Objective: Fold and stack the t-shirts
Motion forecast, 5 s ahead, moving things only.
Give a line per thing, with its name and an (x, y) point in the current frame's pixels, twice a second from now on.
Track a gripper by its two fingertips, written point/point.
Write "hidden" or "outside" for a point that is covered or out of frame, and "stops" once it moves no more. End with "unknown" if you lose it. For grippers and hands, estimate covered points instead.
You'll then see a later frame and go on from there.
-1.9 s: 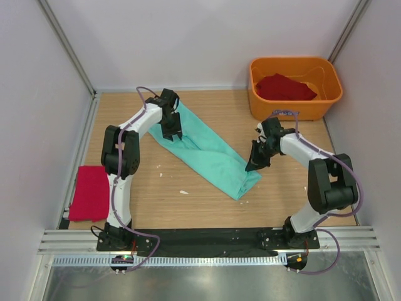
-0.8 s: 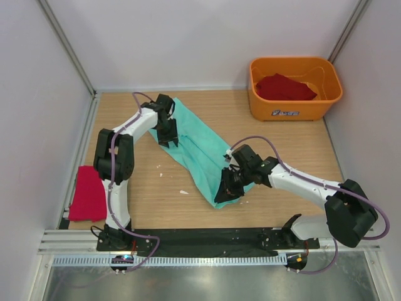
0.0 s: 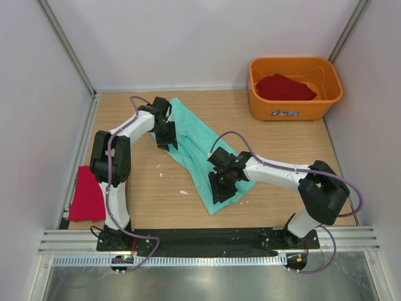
robot's left gripper: (170, 150)/(177, 148) (167, 150)/(174, 148) (166, 151)/(173, 149) (167, 151)/(173, 148) (167, 150)/(174, 147) (165, 130)/(174, 128) (165, 135)/(173, 134) (166, 122)/(174, 122) (166, 122)/(173, 122) (167, 122)/(167, 122) (161, 110)/(161, 110)
robot's right gripper: (214, 202)/(220, 201) (215, 209)/(221, 206) (213, 209)/(213, 208) (204, 214)/(205, 214) (208, 214)/(208, 214) (212, 211)/(213, 211) (213, 211)/(213, 211) (214, 213)/(214, 213) (214, 213)/(214, 213) (215, 214)/(216, 214) (219, 210)/(219, 210)

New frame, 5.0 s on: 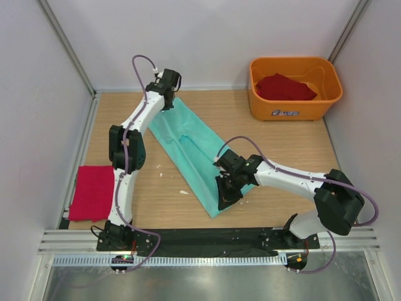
robot's left gripper: (160, 109)/(160, 109) (155, 110)/(155, 110) (152, 117)/(152, 117) (154, 116)/(154, 116) (161, 106)/(161, 106) (165, 108)/(165, 108) (167, 109)/(167, 109) (168, 109)/(168, 109) (166, 110)/(173, 107) (163, 104)/(170, 101) (179, 129)/(188, 128)
robot's right gripper: (220, 209)/(220, 209) (213, 206)/(213, 206) (203, 213)/(204, 213) (216, 209)/(216, 209) (225, 202)/(226, 202) (231, 199)/(231, 199) (234, 197)/(234, 197) (235, 195)/(235, 195) (235, 193)/(238, 193) (235, 190)/(239, 190) (229, 173)/(242, 172)

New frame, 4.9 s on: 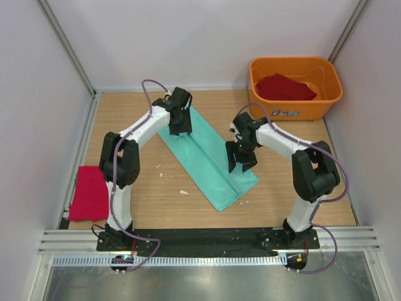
teal t-shirt: (204, 154) (204, 154) (206, 154) (203, 160) (201, 164) stops
robot's left gripper: (180, 134)/(188, 133) (174, 124)/(183, 122) (175, 126)/(183, 123) (184, 126)/(192, 124) (183, 120)/(194, 118) (178, 108)/(182, 107) (176, 117)/(180, 115) (174, 120)/(181, 117) (171, 154)/(179, 151) (172, 207)/(180, 202) (176, 219)/(184, 215)
robot's right gripper: (230, 172)/(242, 171) (224, 181)/(238, 177) (226, 184)/(239, 179) (214, 199)/(230, 196) (200, 192)/(221, 189) (230, 167)/(240, 168) (234, 168)/(243, 169) (229, 174)/(244, 176) (232, 208)/(241, 211) (231, 209)/(237, 212) (231, 209)/(236, 211)

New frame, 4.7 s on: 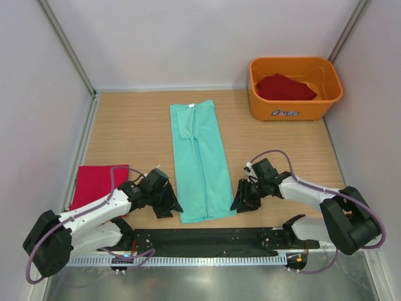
teal t-shirt: (201, 164) (201, 164) (201, 164) (200, 158) (198, 144) (197, 136) (197, 133) (197, 129) (197, 129) (197, 129) (199, 143)
robot's left gripper: (173, 215)/(182, 210) (178, 221)/(185, 217) (180, 221)/(186, 218) (182, 216)/(182, 216) (183, 171)/(183, 171) (177, 148)/(177, 148) (177, 143)/(177, 143) (175, 138)/(178, 135) (166, 145)/(176, 139) (174, 163)/(181, 159) (179, 173)/(179, 173)
robot's right gripper: (231, 209)/(237, 211) (231, 209)/(236, 211) (229, 210)/(235, 212) (233, 212)/(233, 212) (219, 167)/(219, 167) (216, 140)/(216, 140) (216, 135)/(216, 135) (215, 130)/(217, 132) (223, 143)/(233, 147) (223, 155)/(230, 158) (227, 170)/(227, 170)

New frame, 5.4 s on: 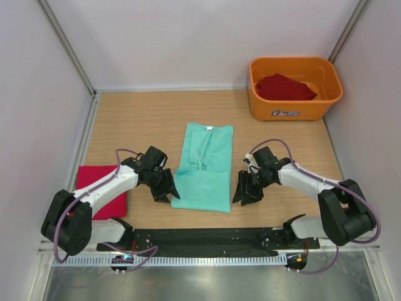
teal t-shirt: (204, 169) (204, 169) (204, 169) (204, 169) (204, 169) (204, 168) (205, 165) (204, 164) (205, 162) stops
robot's left gripper: (170, 201)/(179, 197) (165, 172)/(177, 169) (167, 170)/(179, 168) (173, 173)/(183, 172) (178, 173)/(182, 172) (180, 169)/(180, 169) (182, 157)/(182, 157) stops
robot's right gripper: (233, 201)/(241, 203) (226, 171)/(232, 173) (225, 173)/(231, 175) (225, 174)/(230, 175) (224, 174)/(228, 175) (226, 172)/(226, 172) (228, 167)/(228, 167) (229, 165)/(229, 165) stops

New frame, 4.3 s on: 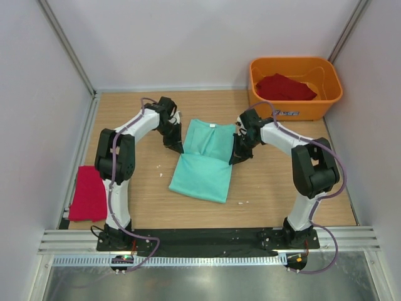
robot's left gripper: (183, 153)/(183, 153) (183, 154)/(183, 154) (183, 155)/(183, 155) (183, 146)/(183, 146) (184, 151)/(184, 151) (174, 146)/(183, 144) (191, 154)/(193, 153) (182, 152)/(191, 151) (180, 152)/(189, 152) (184, 151)/(188, 151) (186, 151)/(186, 151)
robot's right gripper: (231, 164)/(231, 164) (232, 165)/(232, 165) (231, 165)/(231, 165) (232, 161)/(232, 161) (232, 163)/(232, 163) (231, 161)/(235, 162) (225, 158)/(231, 159) (228, 161)/(237, 164) stops

